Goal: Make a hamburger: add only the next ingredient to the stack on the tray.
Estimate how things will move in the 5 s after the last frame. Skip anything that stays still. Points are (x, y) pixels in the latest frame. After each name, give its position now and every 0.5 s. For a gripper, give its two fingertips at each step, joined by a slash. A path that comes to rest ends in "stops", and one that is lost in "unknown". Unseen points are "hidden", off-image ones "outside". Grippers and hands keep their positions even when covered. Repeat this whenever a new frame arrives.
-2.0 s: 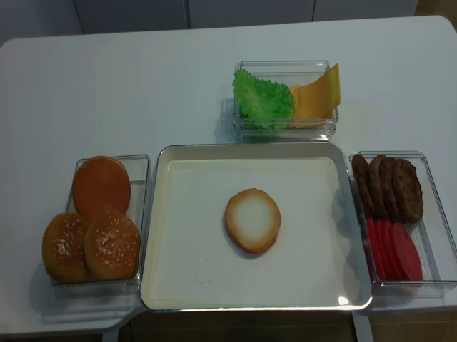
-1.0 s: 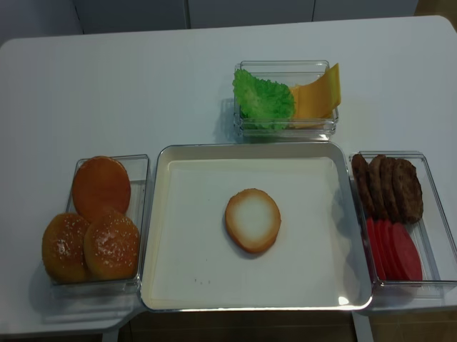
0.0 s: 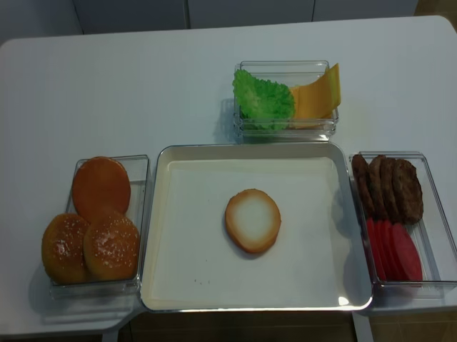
green lettuce leaf: (254, 98) (254, 98) (254, 98) (254, 98) (254, 98) (254, 98) (255, 99) (254, 95) (252, 87) (254, 85) (263, 89)
black robot gripper: outside outside outside (239, 65)/(254, 63) (234, 84)/(250, 82) (232, 95)/(246, 94) (236, 94)/(243, 93) (240, 83)/(243, 83) (243, 67)/(246, 67) (250, 63)/(254, 63) (261, 61)/(265, 61)

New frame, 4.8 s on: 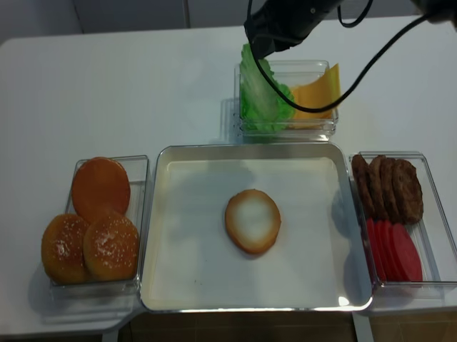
green lettuce leaf: (258, 84) (274, 99) (287, 157) (283, 166) (273, 177) (271, 185) (269, 196) (266, 208) (264, 217) stops
black robot gripper: (256, 58)/(260, 58) (271, 69)/(275, 69) (283, 131)/(287, 131) (281, 144)/(284, 144) (273, 156)/(277, 156) (267, 169)/(270, 169) (265, 171)/(271, 169) (265, 170)/(272, 167) (291, 160)/(300, 156) (377, 175)/(388, 173) outside

